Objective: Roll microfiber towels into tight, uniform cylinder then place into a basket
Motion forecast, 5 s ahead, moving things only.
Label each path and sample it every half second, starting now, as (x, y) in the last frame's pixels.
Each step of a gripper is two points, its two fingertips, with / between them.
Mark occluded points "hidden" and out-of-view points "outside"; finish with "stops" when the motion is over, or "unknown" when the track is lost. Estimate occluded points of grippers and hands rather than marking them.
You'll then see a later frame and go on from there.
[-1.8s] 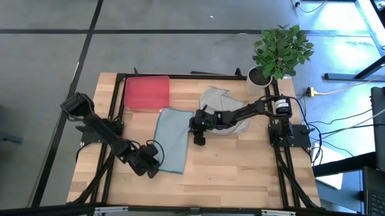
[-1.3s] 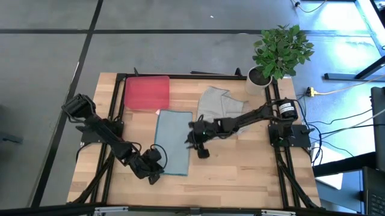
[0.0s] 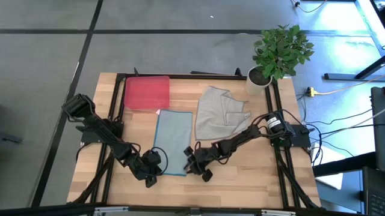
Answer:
blue microfiber towel: (172, 142) (172, 142) (172, 142) (171, 142) (171, 142) (171, 142) (171, 142) (170, 148) (170, 153) (170, 152) (168, 147)
robot's left gripper: (162, 172)/(163, 175) (164, 169)/(165, 171) (161, 176)/(161, 179) (160, 170)/(160, 173) (160, 168)/(160, 172) (160, 169)/(160, 174) (160, 170)/(160, 171) (159, 178)/(159, 178) (159, 184)/(159, 184) (157, 175)/(157, 175) (156, 160)/(156, 160)
robot's right gripper: (187, 172)/(185, 168) (186, 169)/(186, 169) (185, 168)/(185, 168) (185, 167)/(185, 167) (185, 167)/(185, 167) (184, 167)/(184, 167) (184, 165)/(184, 165) (187, 166)/(187, 166) (192, 178)/(192, 178) (189, 171)/(189, 171) (184, 153)/(184, 153)

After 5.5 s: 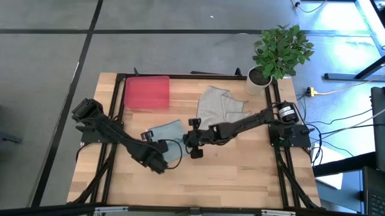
robot's left gripper: (157, 148)/(157, 148) (154, 139)/(154, 139) (155, 135)/(155, 135) (155, 133)/(155, 133) (156, 132)/(156, 132) (155, 130)/(156, 131) (156, 131)/(157, 133) (158, 144)/(160, 147) (159, 152)/(160, 155) (153, 162)/(154, 166) (155, 165)/(156, 168)
robot's right gripper: (183, 138)/(183, 138) (182, 129)/(182, 129) (182, 127)/(182, 127) (182, 127)/(182, 126) (182, 127)/(181, 124) (182, 127)/(182, 122) (181, 134)/(180, 129) (185, 148)/(183, 143) (183, 149)/(182, 143) (186, 157)/(184, 151) (185, 167)/(182, 162)

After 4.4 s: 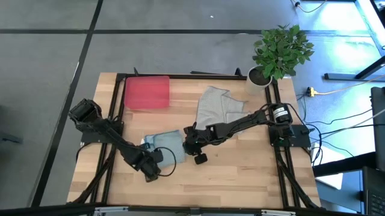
blue microfiber towel: (164, 149) (164, 149) (164, 150) (164, 150) (164, 150) (164, 150) (164, 150) (163, 151) (163, 155) (164, 158) (165, 160)
robot's left gripper: (153, 163)/(154, 166) (155, 164)/(155, 167) (154, 167)/(154, 171) (150, 169)/(150, 172) (151, 167)/(151, 170) (151, 167)/(151, 170) (150, 168)/(150, 170) (149, 169)/(149, 169) (148, 176)/(148, 176) (148, 177)/(148, 177) (148, 173)/(148, 173)
robot's right gripper: (185, 154)/(183, 149) (185, 167)/(182, 162) (185, 165)/(182, 160) (184, 166)/(181, 161) (184, 165)/(181, 160) (183, 164)/(180, 159) (183, 163)/(181, 159) (182, 160)/(182, 160) (184, 168)/(184, 168) (183, 167)/(183, 167) (181, 164)/(181, 163)

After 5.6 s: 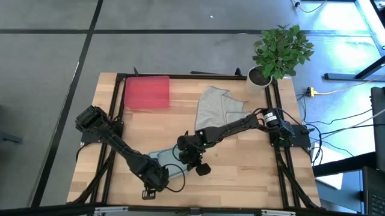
blue microfiber towel: (167, 163) (165, 160) (165, 160) (164, 159) (164, 157) stops
robot's left gripper: (153, 184)/(153, 184) (152, 184)/(152, 184) (153, 183)/(153, 183) (151, 179)/(151, 179) (149, 168)/(149, 168) (149, 165)/(149, 165) stops
robot's right gripper: (188, 171)/(188, 171) (181, 160)/(181, 160) (178, 156)/(178, 155) (178, 154)/(178, 154) (178, 155)/(178, 154) (178, 155)/(178, 154) (178, 155)/(178, 154) (178, 155)/(177, 150) (176, 164)/(174, 160) (176, 159)/(174, 155) (176, 160)/(174, 155)

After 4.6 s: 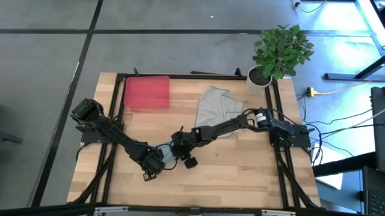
robot's left gripper: (148, 165)/(148, 165) (146, 164)/(146, 166) (152, 162)/(153, 165) (151, 164)/(151, 167) (149, 162)/(150, 165) (150, 162)/(150, 165) (149, 163)/(150, 166) (151, 165)/(151, 168) (150, 172)/(150, 175) (148, 166)/(148, 169) (146, 169)/(146, 172)

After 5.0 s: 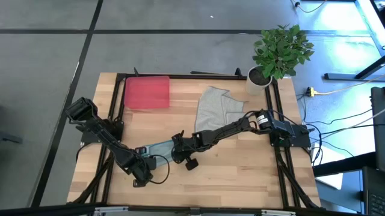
blue microfiber towel: (161, 154) (162, 155) (163, 157) (164, 158) (165, 159) (166, 158) (166, 157) (166, 157) (167, 158) (169, 160) (172, 162)
robot's left gripper: (146, 169)/(146, 172) (149, 170)/(149, 173) (148, 170)/(148, 171) (147, 176)/(147, 177) (148, 175)/(148, 175) (151, 172)/(151, 172) (152, 169)/(153, 172) (152, 169)/(152, 171) (151, 171)/(151, 171) (154, 173)/(154, 173) (157, 173)/(157, 173)
robot's right gripper: (177, 155)/(177, 155) (177, 155)/(177, 154) (177, 155)/(177, 154) (181, 161)/(181, 161) (182, 164)/(182, 164) (183, 163)/(182, 163) (182, 162)/(182, 162) (182, 162)/(182, 162) (183, 162)/(183, 162) (187, 168)/(187, 167) (190, 167)/(190, 167)

